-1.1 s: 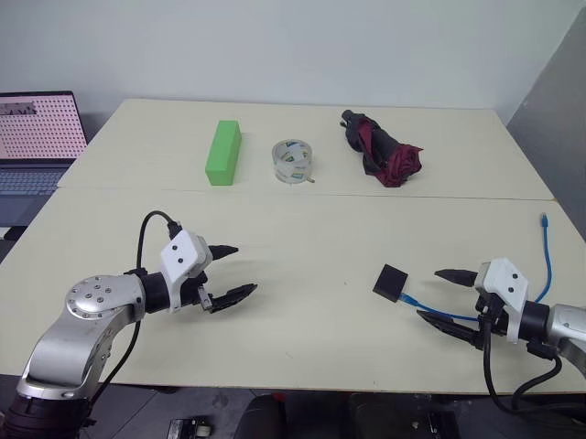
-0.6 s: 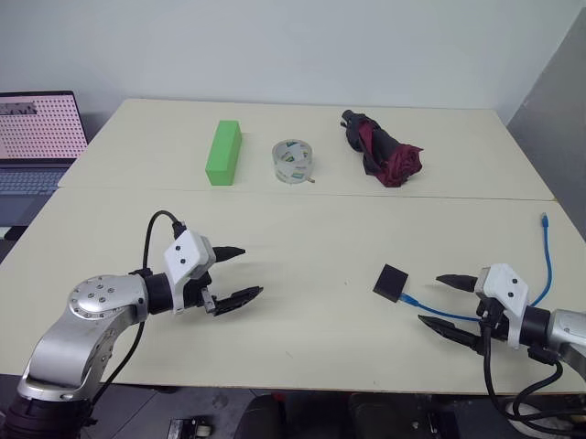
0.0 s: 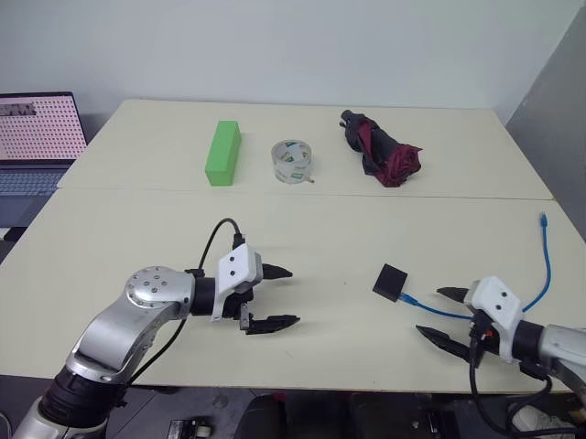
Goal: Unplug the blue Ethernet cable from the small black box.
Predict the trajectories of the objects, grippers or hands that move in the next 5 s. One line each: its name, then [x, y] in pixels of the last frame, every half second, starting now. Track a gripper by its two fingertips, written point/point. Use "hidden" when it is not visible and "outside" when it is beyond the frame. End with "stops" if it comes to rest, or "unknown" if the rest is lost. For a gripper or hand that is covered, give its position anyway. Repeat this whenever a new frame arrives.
small black box: [390, 283] [389, 282] [383, 275] [354, 248] [317, 245] [315, 246] [314, 252] [317, 260] [319, 263] [319, 264] [320, 268]
blue Ethernet cable: [509, 310] [509, 310] [504, 305] [477, 279] [437, 256] [435, 257] [434, 260] [435, 265] [437, 266] [438, 268] [440, 273]
left gripper: [293, 274]/[300, 318] [299, 276]/[306, 320] [299, 272]/[307, 314] [300, 254]/[314, 282] [319, 243]/[325, 258] [318, 244]/[321, 248] [318, 250]/[320, 254] [322, 259]/[323, 264] [323, 262]/[324, 268] [323, 263]/[324, 268] [323, 267]/[324, 274]
right gripper: [436, 290]/[415, 326] [420, 293]/[409, 313] [405, 288]/[402, 295] [377, 252]/[377, 259] [343, 241]/[345, 250] [340, 242]/[342, 253] [340, 248]/[340, 265] [343, 255]/[340, 277] [338, 262]/[335, 279] [337, 267]/[336, 274] [338, 271]/[337, 279]

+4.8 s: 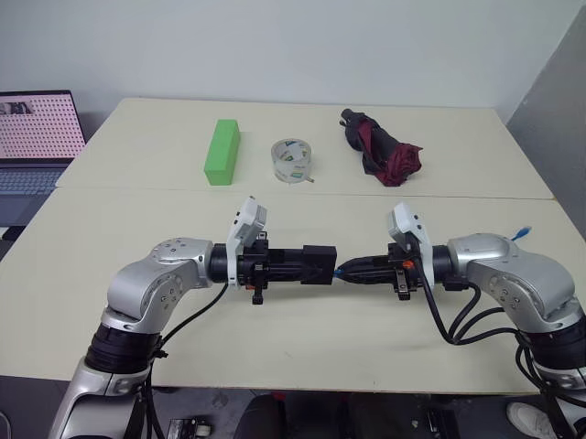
small black box: [319, 265] [321, 273] [315, 271] [317, 268] [318, 265] [315, 268] [309, 275] [305, 264] [261, 209] [228, 218] [230, 218]
blue Ethernet cable: [438, 270] [443, 277] [438, 277] [436, 273] [435, 270] [441, 273] [455, 285] [484, 282] stops
left gripper: [322, 263]/[323, 270] [325, 273]/[325, 280] [320, 271]/[320, 277] [322, 267]/[322, 273] [322, 264]/[323, 270] [320, 267]/[320, 273] [313, 275]/[313, 281] [309, 262]/[309, 269] [260, 204]/[268, 213] [225, 212]/[237, 219] [202, 237]/[232, 251]
right gripper: [337, 268]/[336, 275] [341, 276]/[340, 284] [344, 265]/[343, 283] [340, 263]/[336, 284] [336, 265]/[333, 284] [342, 269]/[340, 281] [358, 273]/[356, 281] [396, 226]/[393, 233] [373, 218]/[358, 250] [343, 222]/[331, 257] [360, 229]/[345, 260]

